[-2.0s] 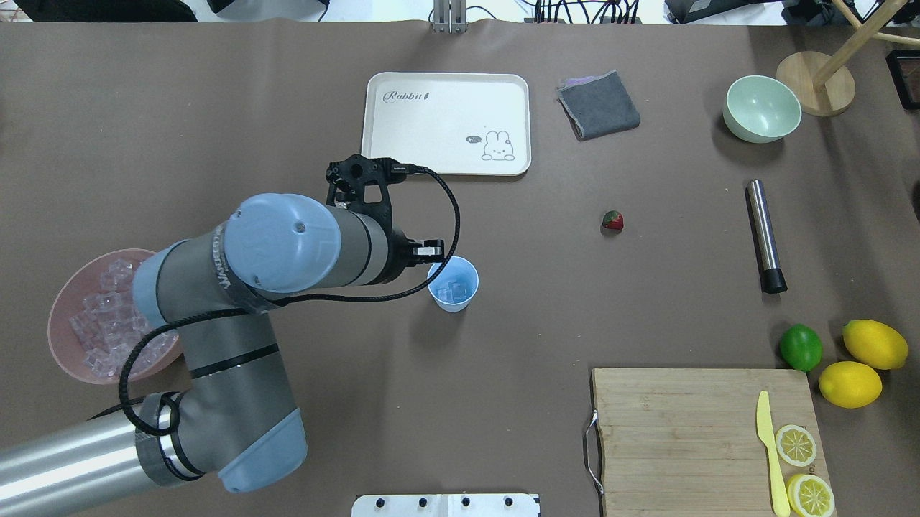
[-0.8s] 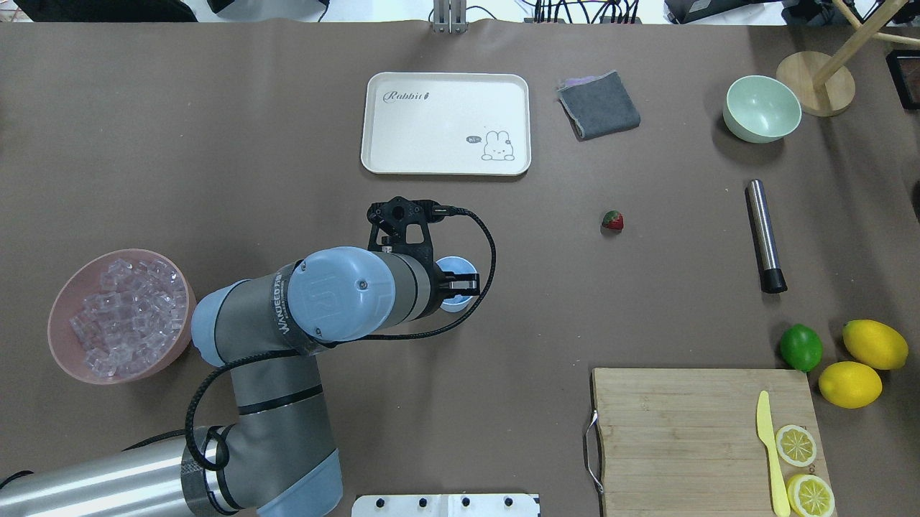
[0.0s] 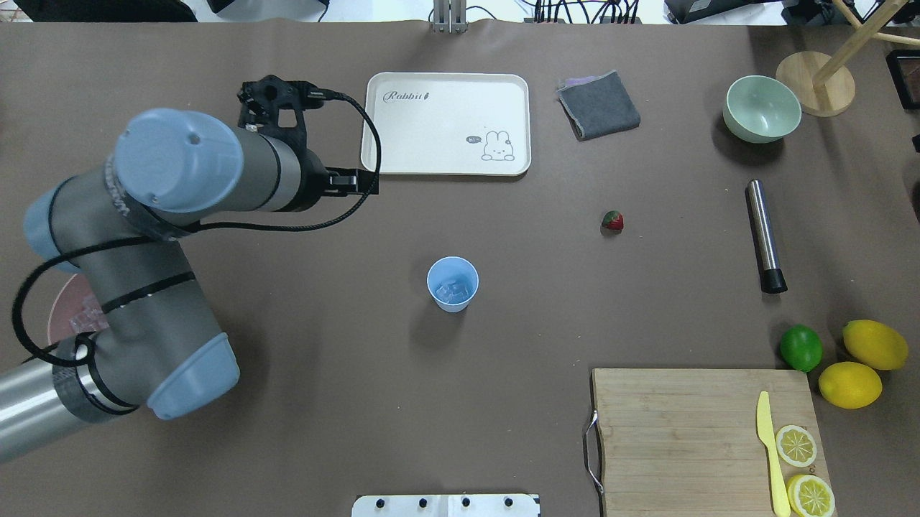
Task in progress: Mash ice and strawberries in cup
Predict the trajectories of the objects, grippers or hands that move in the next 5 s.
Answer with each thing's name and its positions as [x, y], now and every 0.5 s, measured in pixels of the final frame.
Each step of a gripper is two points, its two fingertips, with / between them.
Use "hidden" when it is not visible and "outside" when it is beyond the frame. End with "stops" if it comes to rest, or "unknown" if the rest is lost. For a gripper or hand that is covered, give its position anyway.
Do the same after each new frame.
red strawberry: [612, 221] [612, 221] [612, 221] [612, 221] [612, 221] [614, 221] [598, 207] [510, 212] [460, 238] hidden hidden
robot's left gripper: [306, 179]/[366, 180] [207, 130]/[269, 126] [64, 134]/[126, 135] outside outside outside stops
robot's right gripper: [913, 149]/outside [750, 155]/[804, 155] [641, 183]/[693, 179] [587, 207]/[634, 201] [582, 226]/[626, 219] [600, 224]/[620, 221] [588, 210]/[606, 208] [493, 209]/[512, 208] [433, 261]/[454, 257] [429, 283]/[450, 279] [437, 274]/[465, 269]

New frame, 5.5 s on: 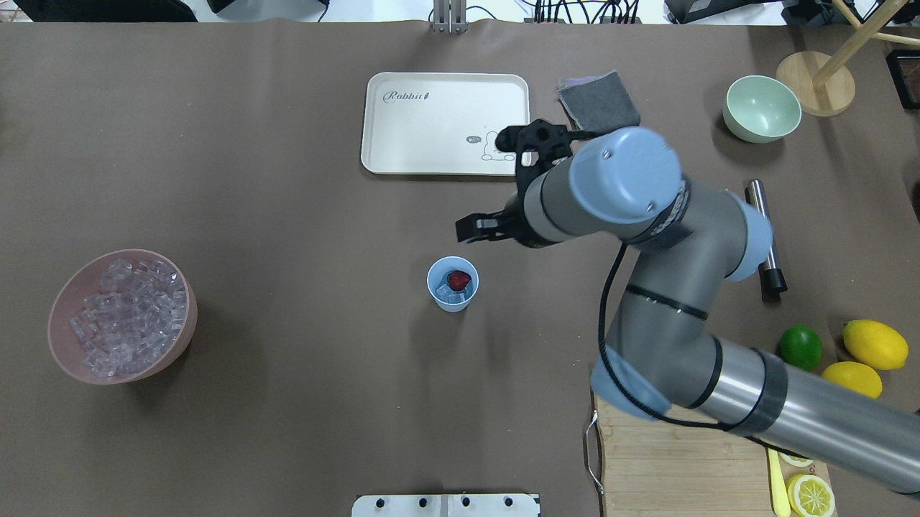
steel muddler with black tip: [765, 236] [765, 236] [765, 236] [765, 236] [765, 236] [765, 236] [766, 235] [765, 227] [762, 187] [744, 144] [688, 138]
robot's right gripper: [462, 242]/[519, 236] [622, 181]/[677, 180] [738, 186]/[791, 187] [740, 188]/[791, 188] [733, 194]/[783, 193] [734, 199]/[782, 197] [738, 201]/[775, 200] [742, 198]/[756, 197] [743, 146]/[757, 147] [730, 79]/[746, 81] [665, 76]/[679, 75]

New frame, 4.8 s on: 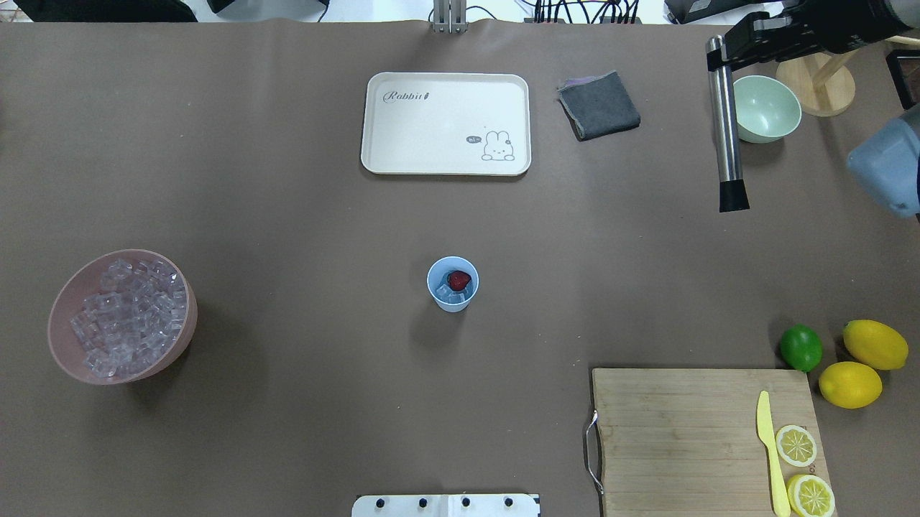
steel muddler with black tip: [724, 125] [634, 157] [535, 193] [466, 208] [461, 225] [462, 236] [456, 227] [451, 220] [450, 222] stops
robot's right gripper: [703, 65]/[719, 66] [605, 101]/[619, 96] [508, 144]/[521, 136] [444, 168]/[457, 158] [457, 158]/[470, 147] [447, 215]/[460, 203] [442, 196]/[456, 184] [438, 188]/[451, 176] [435, 187]/[449, 175] [434, 198]/[448, 186] [433, 209]/[447, 198]

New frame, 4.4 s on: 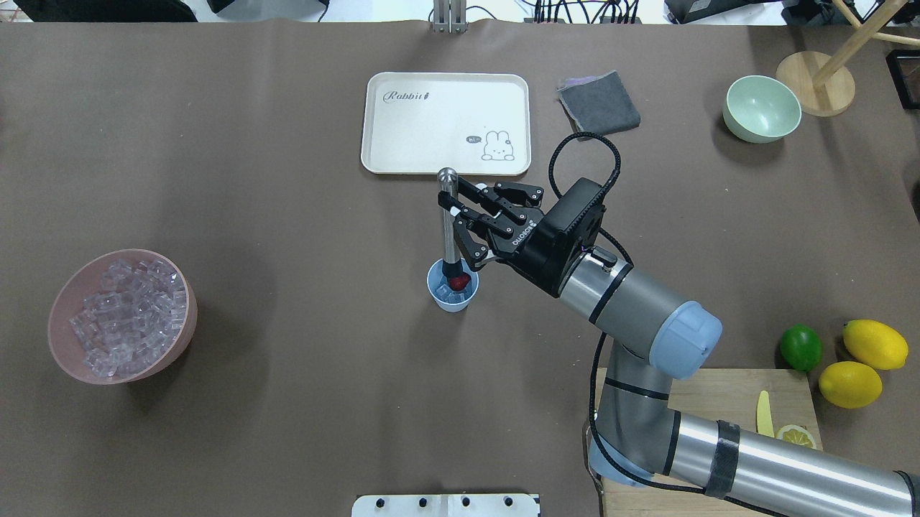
steel muddler with black tip: [450, 224] [445, 224] [441, 223] [436, 223] [438, 223] [441, 227] [444, 237] [445, 234] [439, 208] [454, 168] [549, 136]
robot's right gripper: [434, 195]/[448, 183] [434, 207]/[447, 195] [431, 211]/[444, 200] [419, 194]/[433, 182] [425, 175]/[440, 163] [424, 198]/[438, 186] [426, 207]/[440, 195] [426, 210]/[440, 198] [423, 183]/[438, 171] [429, 123]/[447, 112] [524, 87]/[541, 79]

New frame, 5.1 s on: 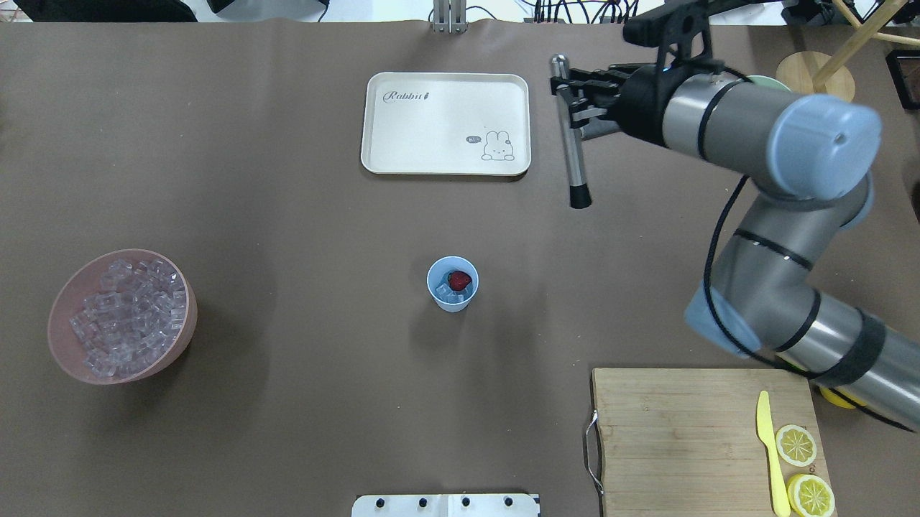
steel muddler with black tip: [569, 132] [701, 154] [783, 186] [762, 225] [756, 241] stops
robot's right gripper: [556, 85]/[571, 78] [729, 96]/[745, 94] [765, 147]/[782, 148] [741, 193]/[757, 193] [733, 205]/[748, 204] [736, 207]/[753, 205] [734, 196]/[783, 193] [833, 174]/[893, 168] outside outside outside

